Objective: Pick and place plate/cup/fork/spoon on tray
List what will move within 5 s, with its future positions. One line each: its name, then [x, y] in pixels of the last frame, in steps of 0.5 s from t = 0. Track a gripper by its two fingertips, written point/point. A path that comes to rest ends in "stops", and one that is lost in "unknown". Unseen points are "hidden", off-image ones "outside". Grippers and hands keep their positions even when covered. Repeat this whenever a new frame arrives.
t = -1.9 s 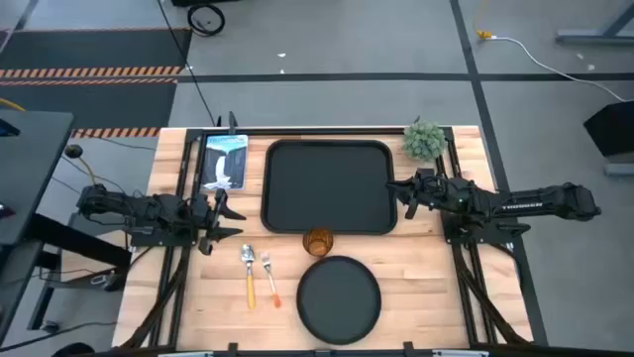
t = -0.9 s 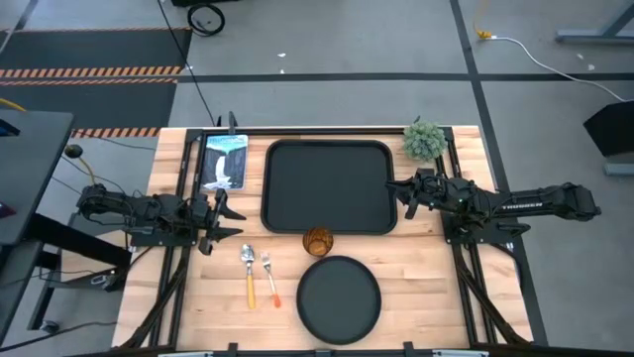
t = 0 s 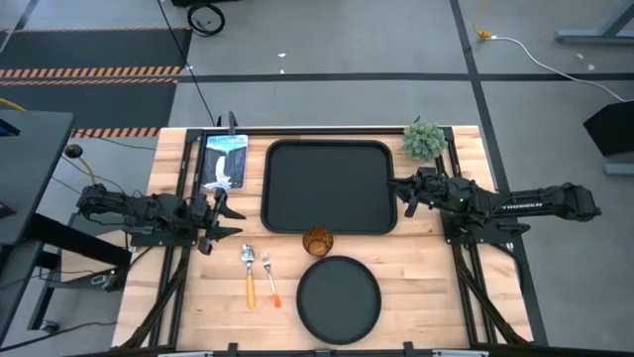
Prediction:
amber glass cup: [318, 241] [318, 241] [318, 241] [318, 241] [318, 241] [318, 241] [318, 241] [318, 241] [319, 234] [321, 217] [323, 201]
robot's right gripper: [386, 180]/[387, 179] [396, 169]/[396, 167] [363, 181]/[364, 178] [336, 186]/[337, 183] [318, 219]/[320, 210] [314, 232]/[317, 220] [317, 235]/[319, 224] [319, 235]/[321, 226] [319, 230]/[320, 228] [317, 228]/[317, 227] [322, 196]/[322, 196]

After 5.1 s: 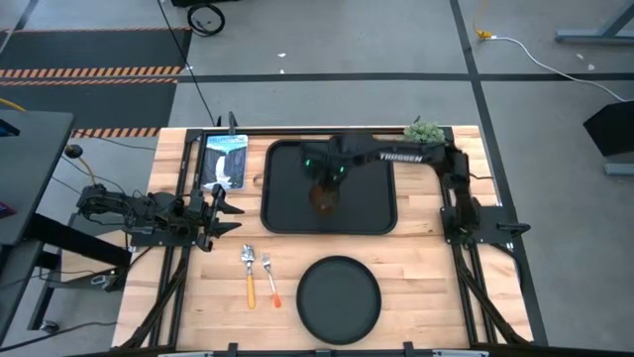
amber glass cup: [324, 197] [344, 179] [364, 161] [377, 150] [378, 150] [378, 150] [378, 150] [378, 150] hidden hidden hidden
robot's right gripper: [326, 186]/[326, 185] [363, 149]/[363, 149] [383, 140]/[383, 140] [381, 141]/[385, 139] [380, 133]/[385, 130] [370, 133]/[378, 128] [351, 152]/[358, 145] [335, 172]/[341, 164] stops

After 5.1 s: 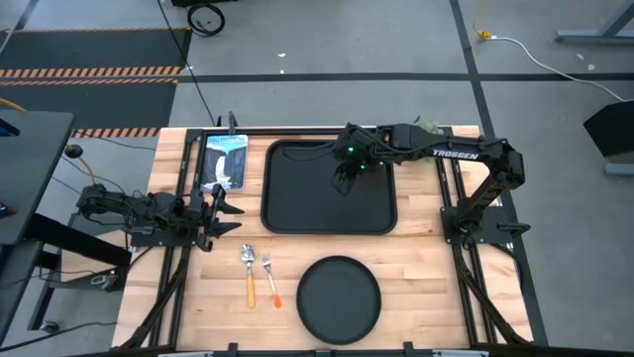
robot's left gripper: [244, 213]/[241, 223] [244, 213]/[241, 223] [244, 213]/[241, 223] [244, 213]/[241, 223] [244, 213]/[241, 223] [244, 213]/[241, 223] [244, 213]/[241, 223] [244, 213]/[241, 223] [244, 213]/[241, 223] [246, 225]/[242, 235] [248, 226]/[244, 236]
robot's right gripper: [334, 177]/[340, 168] [335, 178]/[341, 169] [335, 178]/[341, 169] [335, 178]/[341, 169] [331, 180]/[337, 171] [327, 222]/[331, 212] [343, 253]/[348, 244] [361, 260]/[366, 250] [380, 274]/[387, 266] [378, 282]/[385, 276] [373, 287]/[381, 280]

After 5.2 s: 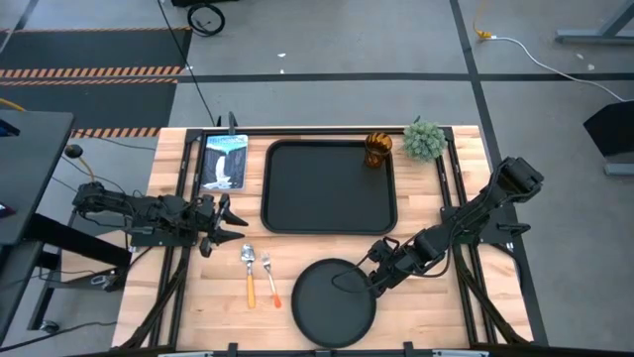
round black plate: [334, 303] [334, 303] [335, 303] [337, 308] [340, 306] [343, 283] [348, 252] [356, 228] [360, 210] [357, 205] [355, 202]
robot's right gripper: [369, 286]/[377, 279] [366, 292]/[372, 286] [368, 291]/[369, 290] [367, 291]/[367, 291] [370, 285]/[370, 285] [377, 265]/[377, 265] [383, 239]/[383, 239] [388, 228]/[388, 228] [395, 221]/[396, 221] [388, 215]/[391, 217] [384, 212]/[393, 218]

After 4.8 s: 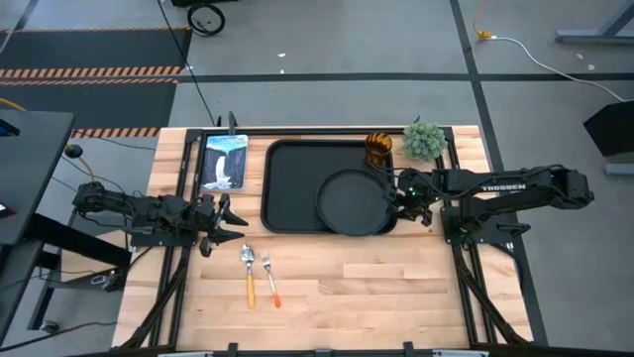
robot's left gripper: [248, 225]/[244, 235] [248, 225]/[244, 235] [248, 225]/[244, 235] [248, 225]/[244, 235] [248, 224]/[245, 233] [248, 223]/[245, 233] [248, 222]/[245, 231] [249, 220]/[246, 229] [253, 218]/[253, 226] [254, 227]/[257, 233] [261, 238]/[266, 242]
robot's right gripper: [385, 213]/[392, 217] [383, 211]/[393, 218] [383, 208]/[393, 215] [387, 204]/[397, 210] [378, 182]/[389, 184] [336, 204]/[346, 197] [320, 224]/[328, 211] [304, 230]/[310, 216] [311, 203]/[316, 190] [302, 177]/[305, 164] [303, 182]/[304, 169]

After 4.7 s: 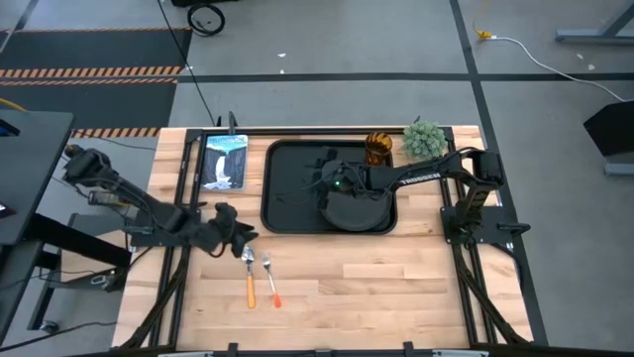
fork with orange handle: [271, 281] [271, 281] [271, 281] [271, 281] hidden hidden hidden hidden hidden [302, 187] [302, 192]
robot's left gripper: [255, 230]/[259, 235] [264, 245]/[270, 249] [273, 253]/[282, 255] [281, 262]/[290, 264] [270, 284]/[281, 284] [269, 288]/[276, 288] [271, 290]/[272, 290] [273, 286]/[274, 286] [281, 242]/[282, 242] [296, 196]/[297, 196] [302, 198]/[303, 198]
robot's right gripper: [302, 180]/[305, 167] [307, 182]/[307, 170] [320, 167]/[322, 156] [336, 172]/[339, 161] [335, 181]/[338, 170] [335, 182]/[337, 171] [335, 182]/[337, 171] [335, 182]/[337, 171] [335, 181]/[337, 170] [335, 182]/[337, 171] [334, 188]/[336, 177]

